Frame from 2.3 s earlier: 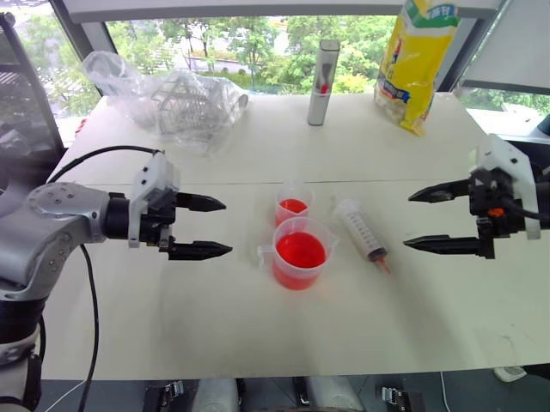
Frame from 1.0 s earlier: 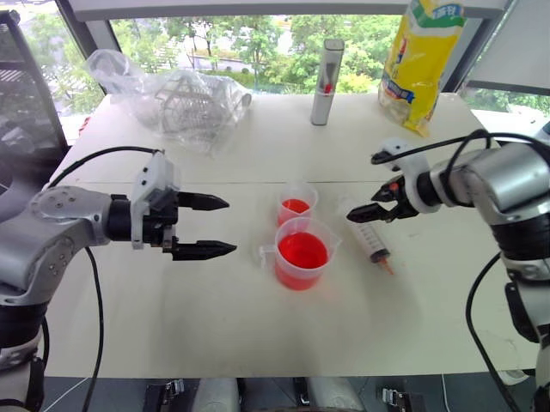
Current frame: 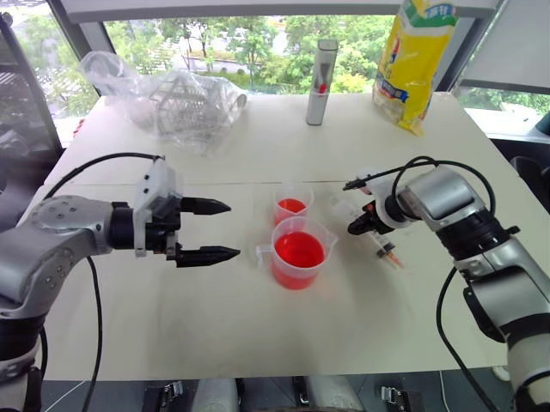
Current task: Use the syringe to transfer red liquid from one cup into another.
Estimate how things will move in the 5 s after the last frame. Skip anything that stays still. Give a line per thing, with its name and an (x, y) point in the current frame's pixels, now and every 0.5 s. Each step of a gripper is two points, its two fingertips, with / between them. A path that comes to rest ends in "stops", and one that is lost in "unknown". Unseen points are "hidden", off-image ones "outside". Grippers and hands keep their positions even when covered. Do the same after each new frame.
clear plastic syringe: (364, 230) (345, 224) (322, 217) (298, 209) (297, 216) (297, 217) (298, 213) (300, 209) (300, 207) (299, 206) (293, 215)
left gripper: (231, 209)/(241, 251) (242, 181)/(250, 225) (255, 155)/(262, 200) (269, 128)/(274, 174) (287, 144)/(294, 185) (299, 163)/(305, 185) (306, 170)/(309, 176) (308, 161)/(310, 168) (308, 155)/(310, 162) (307, 154)/(310, 160) (296, 133)/(306, 165)
right gripper: (365, 216)/(348, 230) (347, 209)/(328, 225) (325, 204)/(304, 221) (302, 199)/(281, 217) (300, 205)/(280, 224) (301, 206)/(280, 225) (303, 203)/(282, 222) (304, 201)/(284, 219) (304, 202)/(284, 220) (304, 202)/(284, 220) (298, 210)/(278, 230)

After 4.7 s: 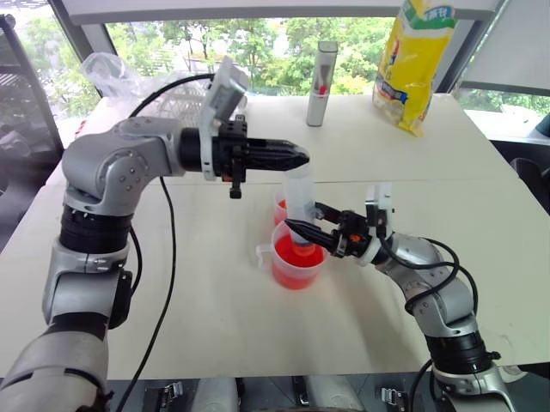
clear plastic syringe: (299, 206) (293, 215) (302, 178) (315, 87) (295, 129) (288, 146) (288, 149) (289, 149) (288, 150) (286, 155) (284, 158)
left gripper: (307, 153)/(309, 160) (279, 114)/(294, 152) (227, 85)/(249, 116) (224, 166)/(242, 200) (233, 144)/(252, 181) (287, 63)/(311, 98) (298, 69)/(316, 94) (296, 84)/(305, 97) (294, 96)/(298, 102) (292, 107)/(296, 112) (290, 115)/(294, 120)
right gripper: (304, 203)/(284, 221) (297, 211)/(277, 230) (306, 179)/(285, 199) (318, 95)/(293, 114) (298, 130)/(277, 145) (293, 145)/(273, 159) (292, 147)/(273, 162) (293, 147)/(274, 163) (293, 148)/(274, 163) (290, 149)/(272, 165) (289, 151)/(270, 167)

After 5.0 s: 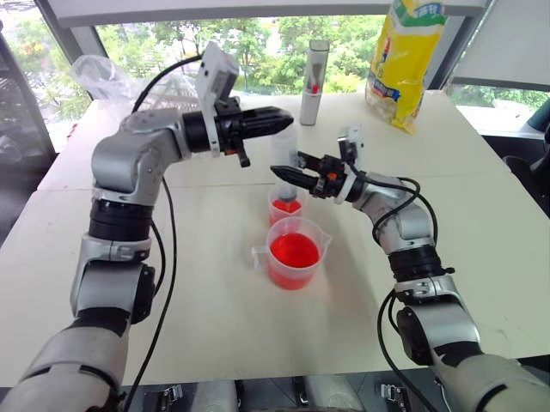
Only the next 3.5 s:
clear plastic syringe: (284, 158) (284, 147) (284, 140) (304, 137) (353, 131) (373, 203) (373, 221) (371, 221)
left gripper: (290, 115)/(294, 120) (280, 111)/(300, 134) (254, 136)/(276, 165) (228, 176)/(246, 206) (234, 186)/(252, 219) (239, 187)/(257, 221) (238, 188)/(257, 223) (238, 190)/(255, 227)
right gripper: (289, 151)/(270, 167) (289, 140)/(268, 156) (288, 133)/(267, 149) (307, 130)/(286, 144) (353, 123)/(335, 132) (373, 188)/(357, 200) (374, 204)/(355, 214) (383, 188)/(358, 207)

